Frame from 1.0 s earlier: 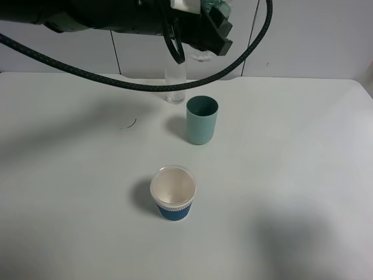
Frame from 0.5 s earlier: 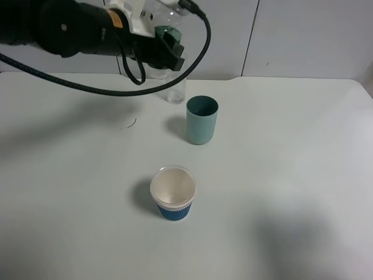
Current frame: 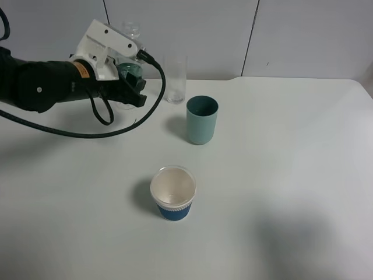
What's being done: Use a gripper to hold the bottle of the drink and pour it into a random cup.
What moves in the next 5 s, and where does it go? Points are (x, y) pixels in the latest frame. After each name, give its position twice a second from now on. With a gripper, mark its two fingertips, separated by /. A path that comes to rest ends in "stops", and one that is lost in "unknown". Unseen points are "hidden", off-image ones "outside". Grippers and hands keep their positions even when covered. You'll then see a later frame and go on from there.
clear plastic bottle with green label: (128, 67) (109, 81) (116, 99) (123, 108) (128, 114) stops
black robot gripper: (145, 100)/(145, 83) (130, 112)/(129, 95) (134, 128)/(134, 111) (138, 137)/(140, 118) (141, 146)/(144, 127) (141, 147)/(144, 128) (142, 146)/(148, 128) (141, 145)/(152, 126) (127, 142)/(137, 122) (97, 130)/(107, 108) (73, 101)/(85, 77)

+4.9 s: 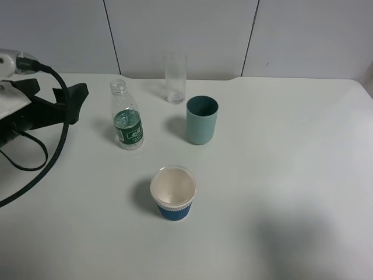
black robot gripper: (76, 114)/(87, 89) (62, 61)/(77, 38) (32, 51)/(54, 31) (0, 67)/(22, 48) outside outside outside outside outside outside outside

